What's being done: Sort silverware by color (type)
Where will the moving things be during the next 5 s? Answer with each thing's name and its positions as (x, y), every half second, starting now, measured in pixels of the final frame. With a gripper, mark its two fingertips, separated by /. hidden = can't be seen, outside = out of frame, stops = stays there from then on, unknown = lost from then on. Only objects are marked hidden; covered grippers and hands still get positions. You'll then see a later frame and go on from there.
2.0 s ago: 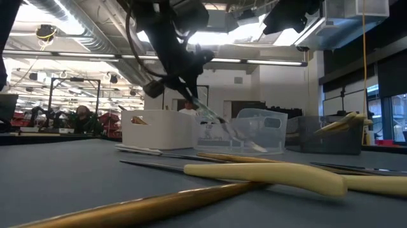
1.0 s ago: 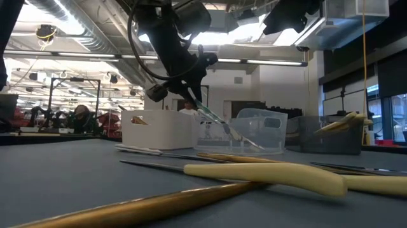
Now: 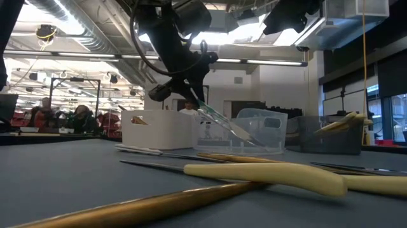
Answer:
robot's left gripper: (202, 102)/(198, 105) (204, 102)/(199, 106) (205, 102)/(200, 106) (209, 99)/(204, 103) (212, 71)/(208, 76) (216, 58)/(213, 60) (223, 32)/(221, 27) (230, 2)/outside (223, 63)/(211, 53) (217, 152)/(198, 158) (219, 170)/(201, 179)

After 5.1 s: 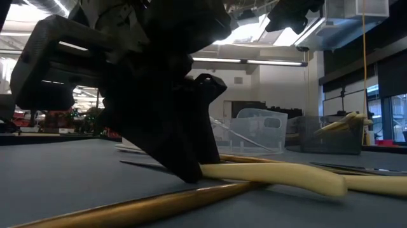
cream-handled knife: (245, 173) (243, 173) (236, 134) (227, 84) (222, 62) (225, 60) (226, 59) stops
robot's left gripper: (218, 171)/(201, 179) (212, 175)/(206, 178) (210, 147)/(206, 149) (220, 75)/(219, 76) (222, 63)/(220, 65) (223, 61)/(222, 63) (226, 57)/(225, 60) stops
robot's right gripper: (269, 20)/(267, 31) (269, 20)/(267, 31) (269, 20)/(267, 31) (272, 14)/(270, 27) (269, 7)/(269, 23) (254, 31)/(256, 46) (251, 50)/(253, 63) (253, 48)/(255, 62) (254, 53)/(255, 60) (254, 56)/(254, 58) (253, 56)/(253, 58)

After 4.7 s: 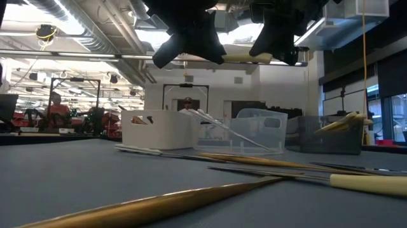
cream-handled knife: (224, 58) (224, 57) (224, 57) (224, 57) (226, 56) (235, 48) (238, 47) (238, 47) (245, 47) (278, 62) (311, 76)
robot's left gripper: (224, 56)/(222, 60) (226, 54)/(222, 62) (227, 54)/(223, 62) (228, 56)/(224, 64) (229, 58)/(227, 61) (234, 51)/(233, 54) (236, 48)/(235, 51) (236, 47)/(234, 53) (231, 26)/(230, 32) (210, 29)/(208, 33) (200, 46)/(198, 48)
robot's right gripper: (254, 57)/(254, 58) (253, 57)/(254, 58) (253, 58)/(253, 59) (253, 58)/(253, 59) (254, 58)/(254, 59) (251, 54)/(253, 60) (252, 53)/(254, 61) (253, 56)/(254, 59) (262, 56)/(263, 58) (317, 65)/(317, 66) (358, 67)/(359, 68)

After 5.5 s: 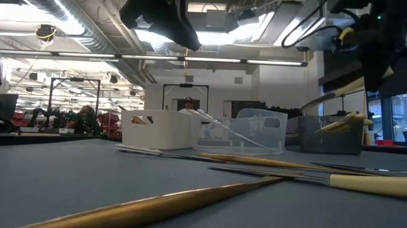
cream-handled knife: (344, 91) (337, 102) (333, 113) (330, 117) (329, 119) (327, 121) stops
robot's left gripper: (200, 46)/(198, 48) (200, 46)/(198, 48) (200, 46)/(198, 48) (200, 46)/(198, 48) (200, 46)/(198, 48) (200, 46)/(198, 48) (200, 46)/(198, 48) (200, 46)/(198, 48) (198, 49)/(196, 50) (163, 86)/(159, 86) (140, 122)/(135, 123)
robot's right gripper: (370, 91)/(371, 91) (358, 102)/(359, 102) (354, 116)/(355, 116) (351, 117)/(353, 117) (344, 117)/(347, 117) (342, 117)/(350, 118) (342, 117)/(351, 118) (353, 116)/(361, 116) (345, 91)/(353, 96) (290, 36)/(293, 47) (279, 43)/(281, 54)

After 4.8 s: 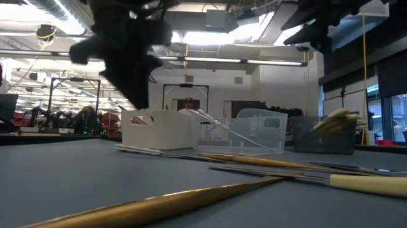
clear-handled silver knife: (167, 154) (167, 154) (167, 154) (167, 154) (165, 153) (163, 153) (163, 153) (175, 136) (200, 92) (204, 73) (196, 79)
gold knife: (273, 163) (273, 163) (273, 163) (273, 163) (277, 164) (283, 164) stops
robot's left gripper: (147, 107)/(142, 108) (141, 130)/(137, 132) (136, 139)/(129, 142) (133, 147)/(125, 151) (128, 149)/(122, 152) (124, 151)/(121, 152) (124, 151)/(121, 152) (135, 139)/(133, 140) (157, 99)/(154, 99) (170, 68)/(168, 69) (168, 72)/(167, 74)
robot's right gripper: (282, 32)/(284, 44) (271, 51)/(274, 62) (269, 56)/(272, 67) stops

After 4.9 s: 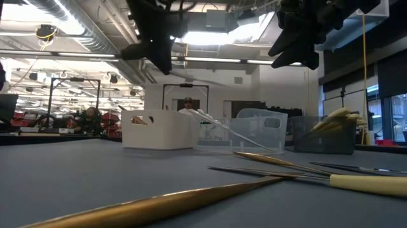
clear-handled silver knife: (194, 77) (208, 92) (217, 110) (223, 118) (227, 120) (225, 125) stops
robot's left gripper: (169, 71)/(167, 73) (180, 75)/(179, 76) (186, 96)/(184, 97) (192, 100)/(189, 102) (197, 103)/(195, 104) (201, 103)/(196, 106) (201, 103)/(196, 106) (209, 97)/(204, 101) (217, 90)/(212, 94) (210, 67)/(206, 70) (172, 50)/(168, 51)
robot's right gripper: (270, 57)/(272, 67) (270, 57)/(272, 67) (270, 58)/(273, 68) (270, 58)/(273, 68) (270, 58)/(273, 68) (270, 58)/(273, 68) (270, 58)/(273, 68) (270, 58)/(273, 68) (270, 58)/(273, 68) (270, 57)/(273, 67) (267, 26)/(267, 41)

